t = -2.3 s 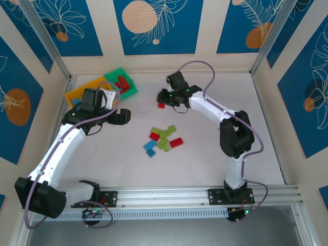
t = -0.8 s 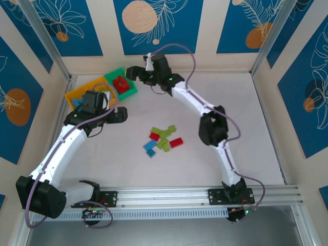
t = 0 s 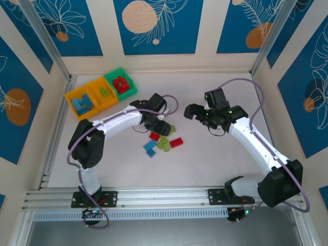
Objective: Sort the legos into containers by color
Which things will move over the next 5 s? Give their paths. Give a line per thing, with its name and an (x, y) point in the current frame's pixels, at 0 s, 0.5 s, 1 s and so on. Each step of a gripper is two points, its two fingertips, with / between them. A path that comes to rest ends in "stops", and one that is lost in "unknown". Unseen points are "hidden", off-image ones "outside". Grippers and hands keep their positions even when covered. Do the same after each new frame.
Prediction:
long green lego brick: (165, 134) hidden (169, 132) (170, 119) hidden hidden hidden (104, 99) hidden (104, 99) (104, 99)
long green lego brick: hidden hidden hidden (163, 130) (163, 130) (163, 130) hidden hidden hidden hidden (98, 92)
robot's left gripper: (157, 129)/(166, 133) (161, 133)/(169, 139) (164, 133)/(166, 135) (165, 121)/(166, 121) (104, 92)/(107, 92) (111, 92)/(121, 89) (150, 122)/(166, 126) (158, 128)/(169, 135) (150, 123)/(159, 126) (97, 87)/(109, 84) (101, 90)/(115, 86)
robot's right gripper: (187, 114)/(204, 120) (189, 114)/(205, 121) (190, 115)/(206, 122) (192, 112)/(208, 121) (195, 112)/(210, 122) (194, 111)/(209, 121) (193, 112)/(208, 122) stops

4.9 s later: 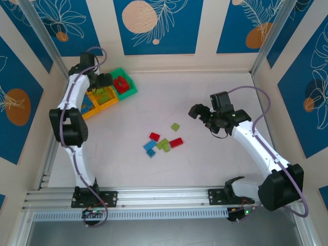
long red lego brick: (176, 142) (176, 142) (176, 142) (176, 142) (176, 142) (176, 142) (176, 142) (176, 142) (176, 142) (181, 145) (172, 129)
robot's left gripper: (97, 87)/(111, 83) (146, 106)/(160, 108) (167, 123)/(178, 128) (170, 127)/(176, 130) (158, 119)/(162, 120) (109, 88)/(114, 87) (106, 93)/(117, 90) (127, 101)/(142, 104) (126, 104)/(141, 109) (125, 109)/(141, 114) (120, 104)/(136, 110)
robot's right gripper: (192, 114)/(207, 124) (189, 116)/(204, 126) (197, 118)/(211, 129) (197, 118)/(211, 130) (187, 118)/(201, 127) (161, 114)/(175, 118) (155, 112)/(171, 114) (169, 138)/(188, 138) (171, 141)/(187, 149) (178, 144)/(186, 150) (169, 128)/(174, 129)

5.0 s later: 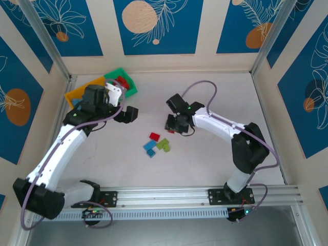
long red lego brick: (172, 129) hidden (124, 77) (135, 101) (147, 120) (143, 115) (133, 101) (123, 87) (121, 84) stops
robot's left gripper: (120, 104)/(136, 110) (109, 99)/(128, 106) (111, 102)/(129, 109) (114, 103)/(132, 109) (123, 112)/(141, 111) (142, 118)/(154, 118) (141, 111)/(145, 111) (113, 73)/(124, 71) (125, 94)/(138, 93) (142, 131)/(158, 135) (149, 135)/(160, 139)
robot's right gripper: (169, 128)/(174, 130) (130, 92)/(134, 92) (120, 80)/(124, 79) (125, 81)/(137, 82) (156, 92)/(172, 96) (180, 114)/(198, 121) (179, 111)/(197, 117) (180, 111)/(197, 117) (180, 112)/(198, 119) (182, 126)/(198, 130) (181, 129)/(198, 130)

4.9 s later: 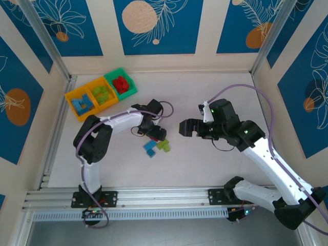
red lego brick: (154, 137) (154, 137) hidden hidden hidden hidden (124, 86) stops
long blue lego brick: (150, 145) (150, 145) (150, 145) (150, 145) (150, 145) (150, 145) (149, 145) (140, 137) (109, 105) (98, 105) (87, 106)
robot's left gripper: (148, 134)/(162, 139) (151, 135)/(158, 138) (134, 90)/(141, 90) (120, 84)/(131, 82) (142, 113)/(152, 116) (146, 142)/(155, 148) (147, 143)/(154, 148) (145, 138)/(149, 140) (102, 98)/(107, 97) (75, 99)/(83, 95) (102, 102)/(110, 98)
robot's right gripper: (180, 128)/(197, 130) (180, 127)/(198, 129) (174, 110)/(192, 112) (171, 106)/(189, 106) (174, 112)/(192, 111) (180, 138)/(198, 135) (180, 142)/(198, 139) (177, 134)/(195, 131) (163, 113)/(180, 112) (158, 108)/(174, 107) (158, 111)/(175, 109)

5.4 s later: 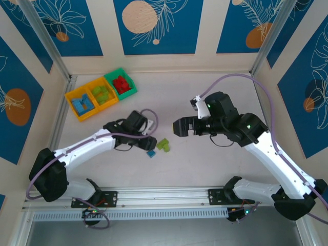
small blue lego brick: (151, 153) hidden hidden hidden (79, 100) hidden (79, 101) stops
robot's left gripper: (145, 140)/(153, 144) (147, 152)/(155, 159) (148, 150)/(152, 153) (109, 106)/(114, 106) (75, 99)/(82, 95) (95, 98)/(103, 93) (159, 132)/(167, 135) (164, 145)/(170, 153) (163, 142)/(169, 150) (166, 144)/(169, 149) (151, 120)/(155, 123)
robot's right gripper: (174, 128)/(191, 125) (178, 134)/(195, 132) (174, 136)/(191, 133) (162, 124)/(179, 120) (162, 121)/(178, 117) (164, 116)/(181, 113) (176, 120)/(193, 118) (178, 124)/(196, 122) stops

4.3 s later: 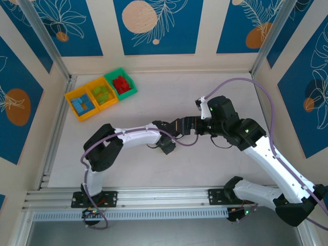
robot's left gripper: (165, 144)/(168, 148) (163, 135)/(167, 138) (117, 97)/(122, 97) (90, 85)/(98, 83) (106, 89)/(116, 87) (161, 130)/(169, 137) (159, 140)/(165, 147) (160, 140)/(163, 143) (125, 105)/(129, 105) (95, 87)/(103, 86) (100, 97)/(112, 95)
robot's right gripper: (178, 124)/(196, 122) (179, 125)/(197, 123) (176, 123)/(193, 121) (175, 122)/(192, 120) (175, 120)/(192, 119) (180, 119)/(197, 117) (181, 120)/(199, 117) (182, 120)/(199, 117) (179, 118)/(196, 116) (179, 117)/(196, 116) (189, 110)/(207, 112)

